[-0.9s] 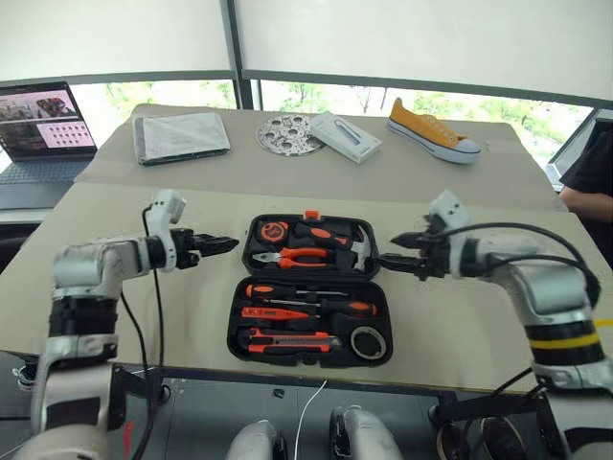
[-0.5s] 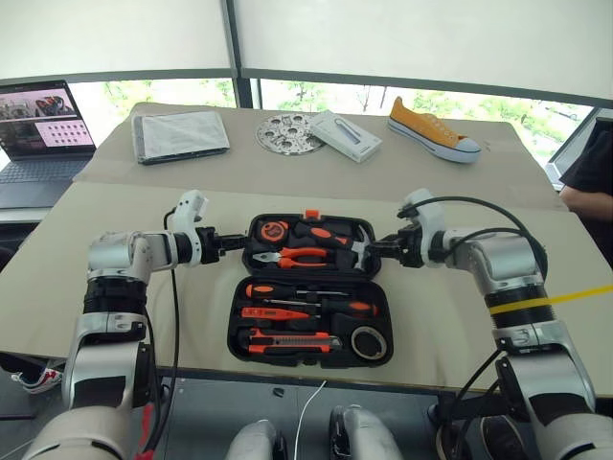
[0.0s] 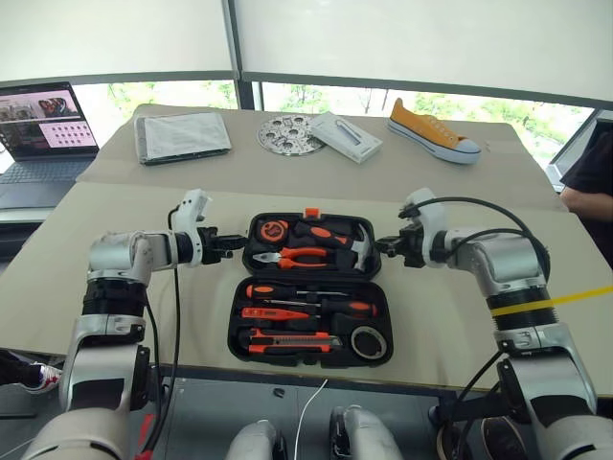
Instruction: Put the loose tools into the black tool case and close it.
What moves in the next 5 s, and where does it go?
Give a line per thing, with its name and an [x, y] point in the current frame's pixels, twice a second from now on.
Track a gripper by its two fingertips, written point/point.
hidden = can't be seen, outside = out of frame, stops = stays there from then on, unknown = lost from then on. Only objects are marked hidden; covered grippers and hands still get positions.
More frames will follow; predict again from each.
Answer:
black tool case: [310, 290] [310, 240] [311, 249] [306, 278] [314, 277] [320, 276] stops
left gripper: [248, 238]/[250, 241] [240, 200]/[243, 204] [237, 222]/[239, 226] [173, 273]/[189, 289] [203, 268]/[212, 279] [253, 262]/[256, 267] [281, 249]/[283, 253] [302, 275]/[304, 279] [304, 273]/[306, 278] [306, 272]/[307, 276] [309, 270]/[310, 275]
right gripper: [374, 241]/[373, 246] [378, 200]/[376, 204] [385, 228]/[383, 233] [430, 275]/[418, 308] [407, 291]/[402, 313] [389, 279]/[388, 285] [376, 293]/[376, 296] [356, 305]/[356, 308] [358, 307]/[358, 310] [366, 309]/[366, 312] [363, 313]/[363, 316]

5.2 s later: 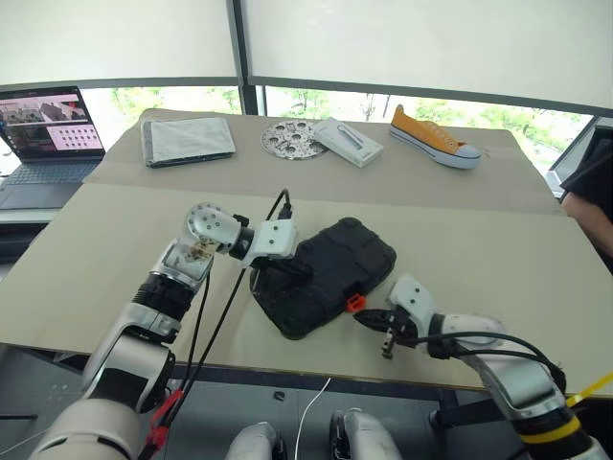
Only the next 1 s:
black tool case: [324, 276] [313, 273] [312, 272]
left gripper: [312, 269]/[313, 274] [313, 270]/[314, 275] [243, 270]/[246, 298]
right gripper: [353, 314]/[353, 317] [346, 278]/[346, 281] [414, 271]/[408, 301]

